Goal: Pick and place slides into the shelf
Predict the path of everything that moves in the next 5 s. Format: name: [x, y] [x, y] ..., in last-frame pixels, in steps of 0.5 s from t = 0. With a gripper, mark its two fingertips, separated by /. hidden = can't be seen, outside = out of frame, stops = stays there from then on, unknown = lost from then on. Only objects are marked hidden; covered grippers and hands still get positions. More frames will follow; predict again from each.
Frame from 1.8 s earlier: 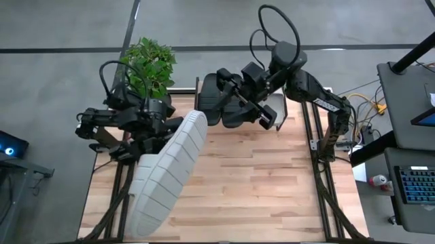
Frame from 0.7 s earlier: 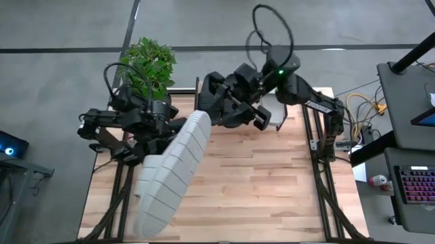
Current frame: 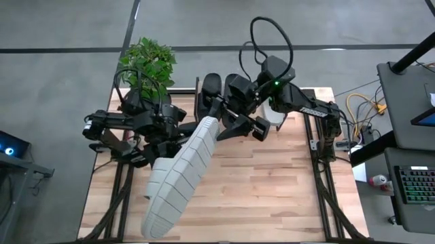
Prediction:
white slide sandal: [179, 178] [176, 181] [174, 182] [171, 180] [169, 179] [173, 168] [180, 149] [192, 108] [191, 121] [203, 109] [214, 97]
robot's left gripper: [157, 179]/[157, 179] [157, 179]/[157, 179] [157, 179]/[157, 179] [157, 177]/[157, 177] [168, 171]/[157, 173] [172, 151]/[148, 158] [168, 136]/[143, 144] [170, 93]/[148, 103] [197, 81]/[178, 90] [193, 73]/[175, 82] [169, 61]/[150, 73]
robot's right gripper: [219, 137]/[205, 128] [221, 145]/[207, 136] [213, 144]/[203, 138] [211, 140]/[208, 138] [212, 141]/[209, 139] [219, 129]/[216, 127] [222, 115]/[220, 114] [234, 88]/[232, 87] [230, 97]/[228, 96] [229, 95]/[228, 93] [239, 89]/[238, 87]

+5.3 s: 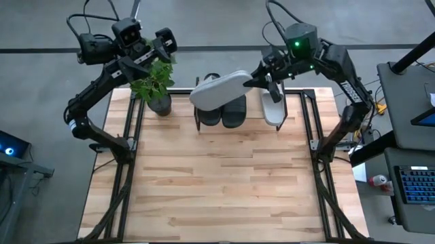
white slide sandal: [221, 90] [242, 74] [255, 67] [259, 72] [255, 85] [256, 87] [257, 89] [256, 92] stops
robot's left gripper: [168, 62]/[150, 73] [171, 63]/[153, 75] [172, 64]/[153, 75] [172, 64]/[153, 75] [171, 64]/[152, 75] [170, 65]/[152, 76] [171, 66]/[152, 76] [171, 66]/[152, 76] [171, 67]/[152, 78] [171, 70]/[151, 80] [170, 71]/[150, 80]
robot's right gripper: [244, 84]/[243, 82] [257, 76]/[257, 74] [264, 70]/[265, 68] [264, 78]/[265, 76] [258, 91]/[259, 89] [255, 94]/[256, 92] [260, 99]/[261, 98] [256, 103]/[257, 102] [259, 103]/[259, 102] [255, 109]/[256, 107] [255, 113]/[256, 112]

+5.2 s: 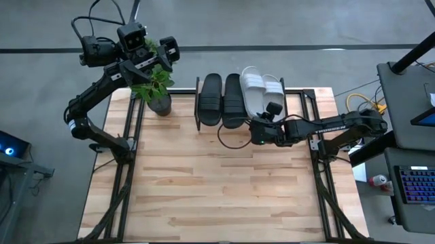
robot's right gripper: [255, 118]/[257, 115] [250, 120]/[253, 115] [251, 127]/[256, 118] [248, 126]/[255, 114] [241, 125]/[247, 114] [253, 126]/[258, 116] [248, 121]/[253, 112] [240, 124]/[245, 114] [250, 120]/[251, 118] [250, 119]/[251, 117] [246, 124]/[250, 116]

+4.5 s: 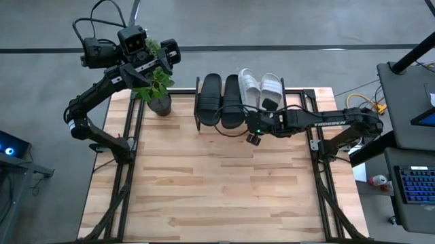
robot's left gripper: [170, 74]/[150, 84] [170, 75]/[150, 85] [170, 75]/[150, 85] [170, 78]/[149, 88] [170, 78]/[149, 88] [170, 78]/[149, 88] [170, 79]/[149, 89] [170, 81]/[149, 91] [169, 83]/[148, 93] stops
robot's right gripper: [250, 119]/[251, 117] [246, 124]/[250, 116] [250, 110]/[256, 101] [253, 99]/[259, 91] [255, 93]/[259, 88] [262, 92]/[262, 91] [266, 87]/[266, 87] [265, 88]/[265, 88] [263, 90]/[263, 90] [262, 94]/[266, 86] [253, 94]/[260, 82]

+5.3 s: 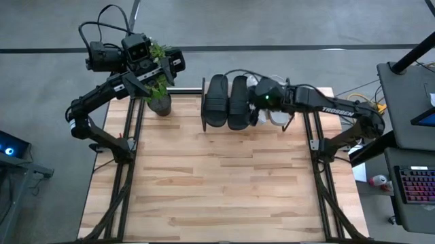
robot's right gripper: [241, 105]/[247, 93] [225, 115]/[230, 104] [216, 114]/[218, 102] [218, 112]/[220, 101] [218, 107]/[219, 101] [216, 110]/[216, 110] [215, 115]/[215, 115] [218, 118]/[218, 118] [216, 117]/[216, 117] [213, 126]/[213, 121] [217, 119]/[218, 107]

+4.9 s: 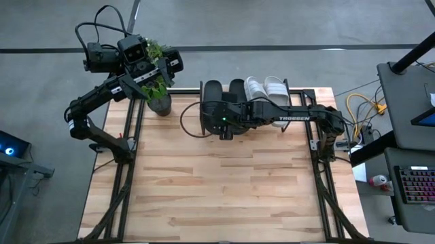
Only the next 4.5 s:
black slide sandal: [213, 106] [213, 106] [213, 106] [213, 110] [213, 114] stops
robot's right gripper: [216, 121]/[217, 110] [221, 115]/[223, 104] [220, 112]/[220, 111] [218, 118]/[218, 118] [216, 119]/[216, 119] [218, 123]/[218, 121] [220, 126]/[222, 116] [227, 119]/[231, 107] [225, 116]/[230, 104] [240, 103]/[246, 93]

